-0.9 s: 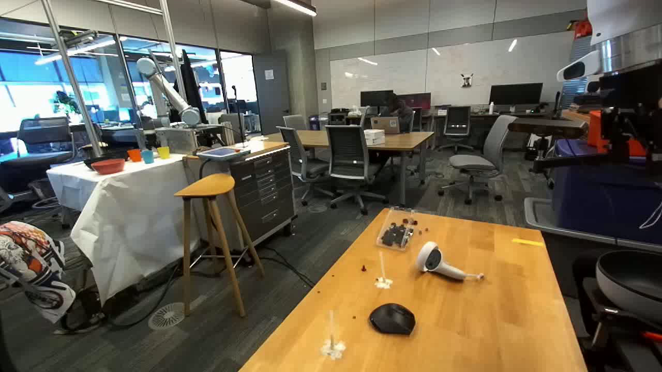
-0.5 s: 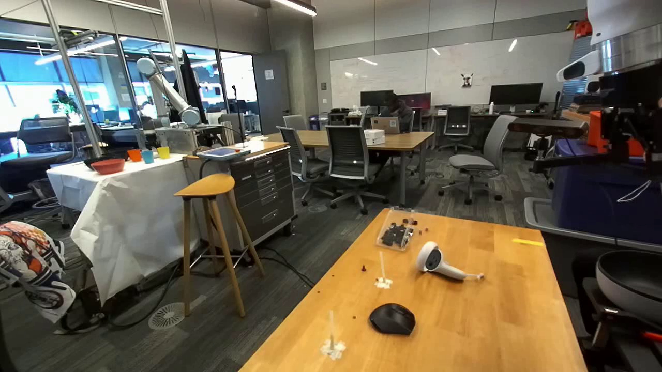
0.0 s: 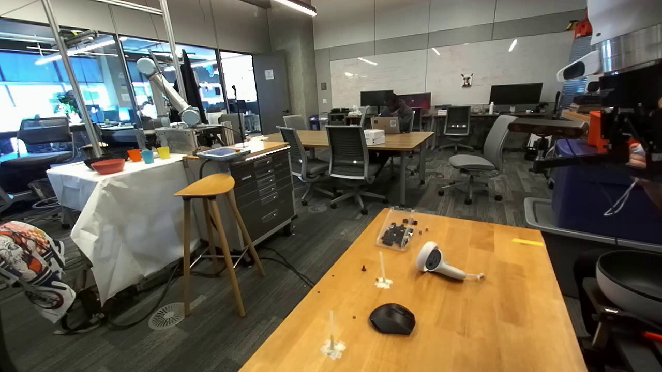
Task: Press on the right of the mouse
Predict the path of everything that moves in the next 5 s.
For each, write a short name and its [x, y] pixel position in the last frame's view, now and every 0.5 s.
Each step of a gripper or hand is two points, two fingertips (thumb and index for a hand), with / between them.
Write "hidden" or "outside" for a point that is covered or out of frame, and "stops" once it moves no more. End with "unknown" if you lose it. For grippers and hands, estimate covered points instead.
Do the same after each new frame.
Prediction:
human hand: [633, 146]/[630, 154] [605, 156]/[600, 165] [576, 167]/[571, 176] [554, 178]/[547, 187] [555, 188]/[547, 197] [556, 198]/[547, 208] [561, 207]/[550, 216] [570, 216]/[559, 225] [578, 225]/[567, 234] [584, 233]/[573, 242] [588, 235]/[576, 244]
gripper: [622, 162]/[655, 174] [551, 163]/[568, 178] [479, 184]/[483, 200] [447, 229]/[448, 236] [445, 272]/[446, 276] [444, 291]/[444, 296] [423, 285]/[423, 290] [411, 292]/[411, 297] [409, 300]/[409, 305] [409, 302]/[409, 307] [408, 306]/[408, 310]

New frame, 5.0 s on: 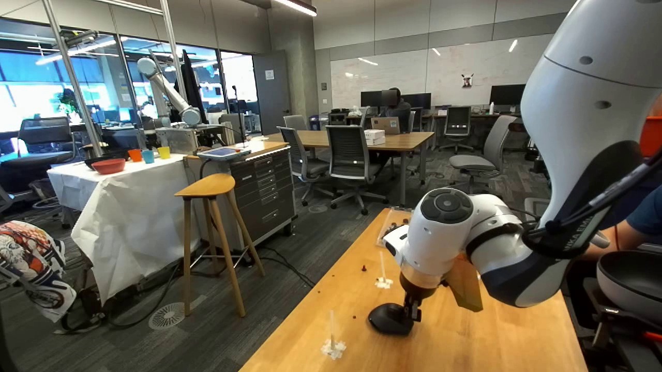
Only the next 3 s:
human hand: [588, 235]/[576, 244] [581, 224]/[569, 233] [571, 184]/[560, 192] [556, 161]/[547, 168] [539, 145]/[532, 152] [543, 137]/[535, 145] [554, 132]/[545, 140]
gripper: [408, 306]/[408, 310] [405, 308]/[405, 312] [401, 300]/[401, 304] [415, 274]/[415, 277] [414, 242]/[414, 244] [407, 219]/[407, 221] [409, 213]/[410, 220]

